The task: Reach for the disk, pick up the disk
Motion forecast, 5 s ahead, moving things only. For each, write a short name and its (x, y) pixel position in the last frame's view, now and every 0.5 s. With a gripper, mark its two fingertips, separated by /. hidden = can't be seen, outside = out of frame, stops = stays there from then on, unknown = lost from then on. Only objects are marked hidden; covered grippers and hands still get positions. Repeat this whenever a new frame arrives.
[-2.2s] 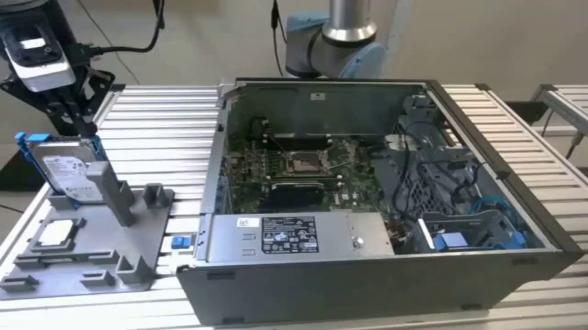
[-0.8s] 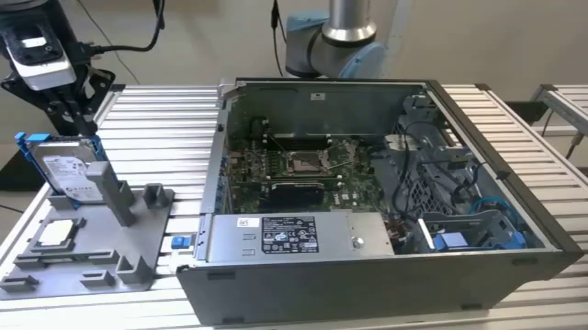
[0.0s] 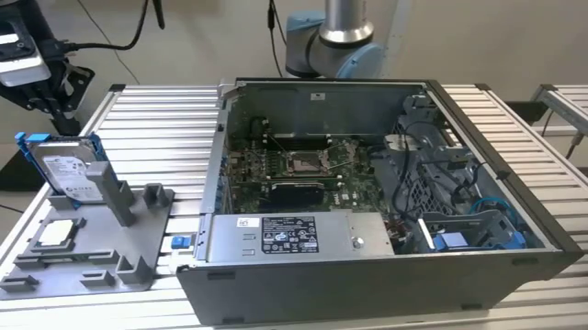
gripper: (76, 128)/(76, 128) (62, 126)/(62, 126) (49, 124)/(49, 124) (39, 123)/(39, 123) stops

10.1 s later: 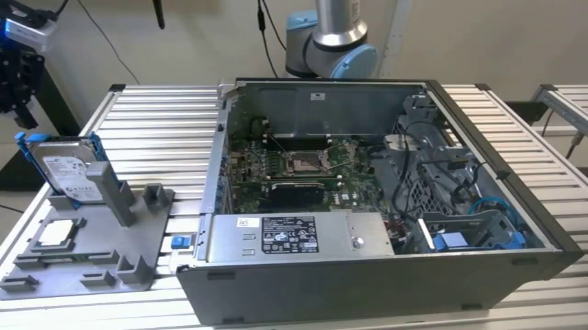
gripper: (33, 125)/(33, 125) (33, 125)/(33, 125) (33, 126)/(33, 126) (34, 126)/(34, 126) (48, 104)/(8, 138) (50, 107)/(12, 141) (53, 111)/(18, 145) (55, 115)/(23, 149) (57, 119)/(28, 154) (59, 124)/(32, 158) (61, 128)/(35, 163)

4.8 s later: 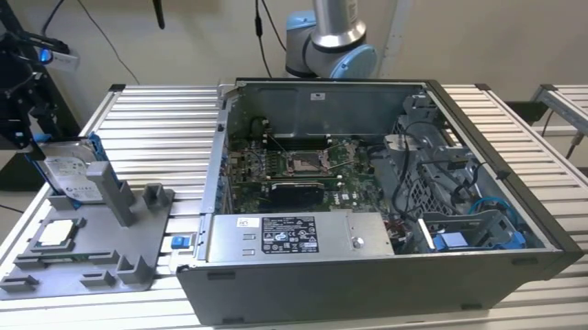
gripper: (60, 126)/(34, 161) (63, 131)/(37, 165) (65, 135)/(40, 169) (67, 139)/(43, 173) (70, 142)/(46, 177) (71, 144)/(48, 179) (64, 166)/(64, 166) stops

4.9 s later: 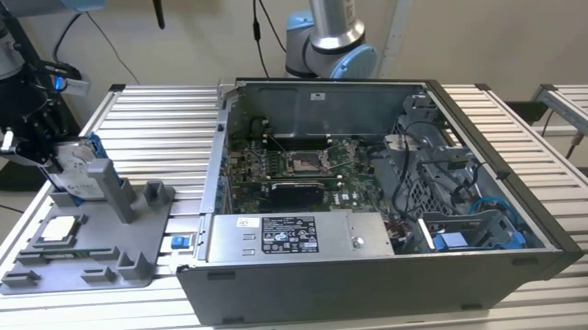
hard disk in blue caddy: (73, 168) (73, 168) (73, 168) (73, 168) (73, 168) (73, 168) (73, 168) (70, 163) (66, 156) (62, 151) (60, 146)
gripper: (64, 166)/(64, 166) (64, 165)/(64, 165) (64, 165)/(64, 165) (64, 165)/(64, 165) (64, 165)/(64, 165) (64, 165)/(64, 165) (64, 165)/(64, 165) (60, 160)/(60, 160) (55, 153)/(55, 153) (52, 148)/(52, 148) (50, 145)/(50, 145)

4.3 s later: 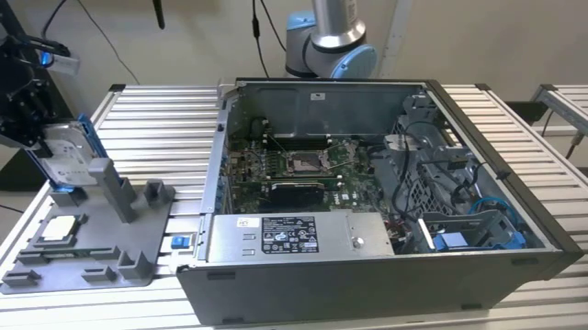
hard disk in blue caddy: (63, 152) (61, 148) (58, 144) (56, 140) (53, 135) (49, 127) (45, 120) (41, 113) (36, 104) (31, 94) (25, 83)
gripper: (53, 150)/(53, 150) (51, 146)/(51, 146) (48, 142)/(48, 142) (44, 137)/(44, 137) (40, 130)/(40, 130) (35, 123)/(35, 123) (30, 116)/(30, 116) (25, 108)/(25, 108) (20, 100)/(20, 100) (15, 91)/(15, 91) (8, 82)/(8, 82)

